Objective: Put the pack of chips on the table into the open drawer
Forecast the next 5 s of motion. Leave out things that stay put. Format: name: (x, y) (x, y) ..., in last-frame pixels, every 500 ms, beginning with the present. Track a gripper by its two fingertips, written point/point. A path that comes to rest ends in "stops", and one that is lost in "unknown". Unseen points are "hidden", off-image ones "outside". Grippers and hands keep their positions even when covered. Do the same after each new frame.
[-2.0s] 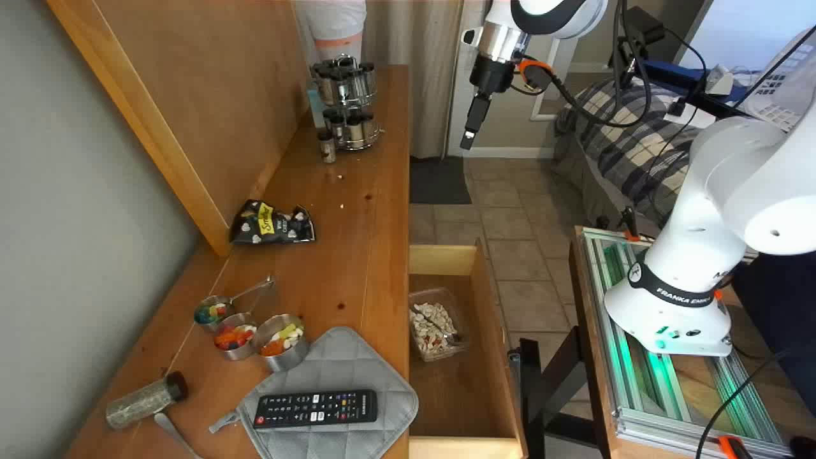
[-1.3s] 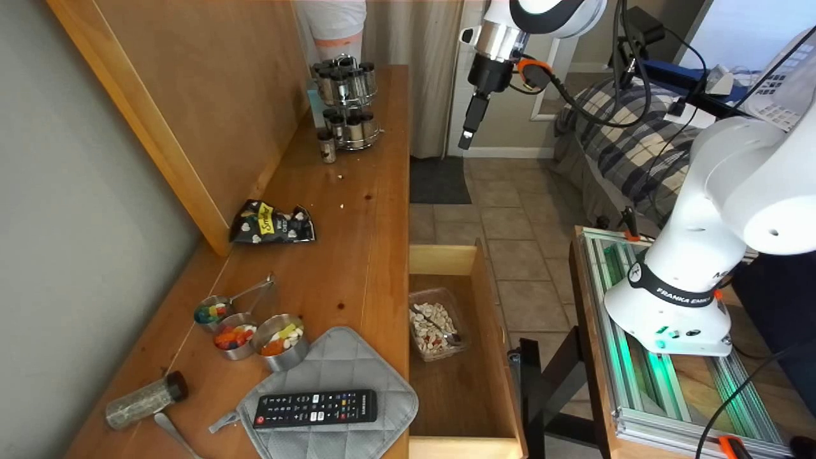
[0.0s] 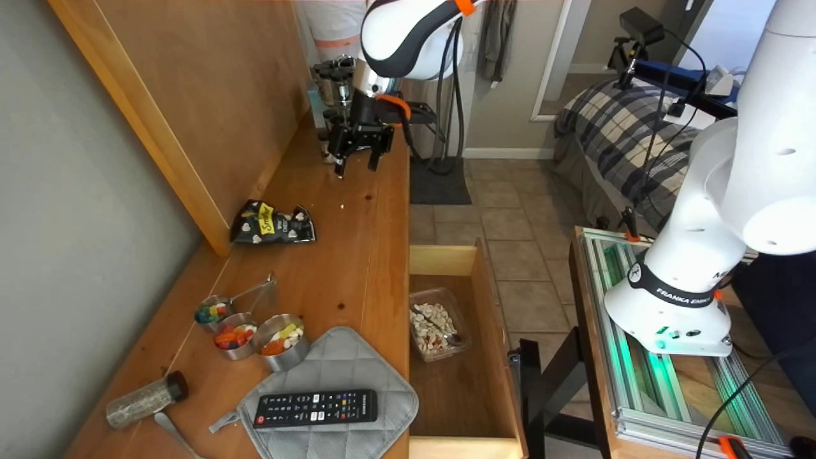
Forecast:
black chip bag: (272, 224) (272, 224) (272, 224) (272, 224) (271, 224) (271, 223) (272, 222) (280, 222) (294, 226) stops
gripper: (371, 169)/(340, 173) (346, 180)/(313, 184) (337, 198)/(305, 201) (322, 198)/(294, 199) (314, 203)/(291, 203) (307, 209)/(295, 210) (302, 207)/(301, 207) (310, 199)/(309, 199) (348, 209)/(347, 210) (356, 195)/(348, 198) (345, 170)/(323, 175)

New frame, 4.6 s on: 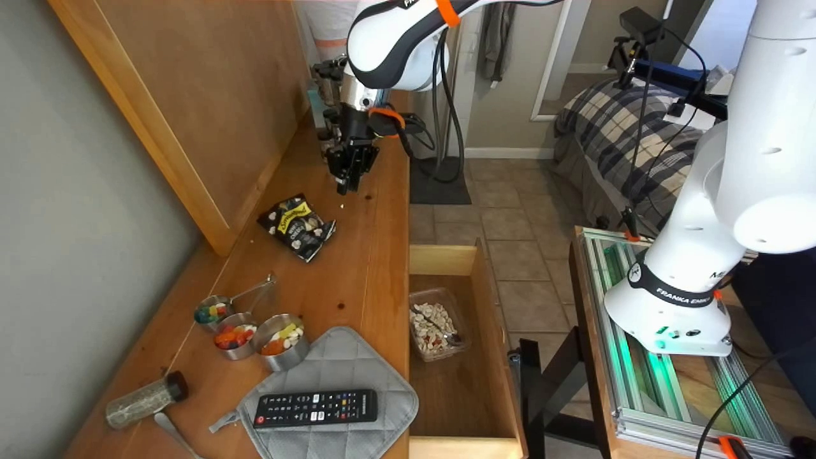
black chip bag: (296, 227) (296, 227) (296, 227) (296, 227) (298, 227) (305, 222) (346, 227) (384, 231) (405, 243) (415, 269) (429, 304)
gripper: (353, 190)/(343, 193) (343, 168)/(317, 173) (326, 182)/(297, 188) (312, 199)/(282, 203) (296, 202)/(280, 203) (286, 199)/(285, 199) (321, 210)/(320, 210) (366, 224)/(365, 224) (380, 218)/(380, 218) (381, 230)/(381, 231) (405, 295)/(405, 295)

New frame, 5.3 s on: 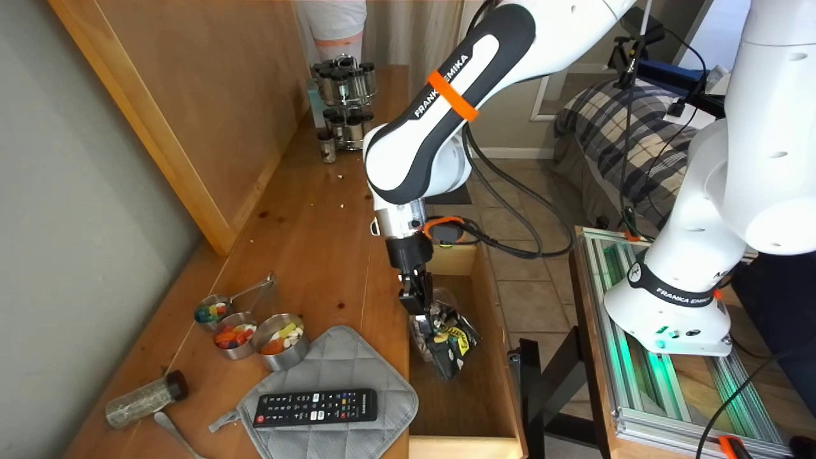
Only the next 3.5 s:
black chip bag: (447, 344) (452, 372) (437, 380) stops
gripper: (428, 330)/(428, 330) (431, 350)/(431, 351) (425, 354)/(423, 354) (431, 347)/(418, 352) (451, 314)/(440, 332) (454, 268)/(451, 295) (437, 195)/(434, 228) (439, 170)/(436, 202)

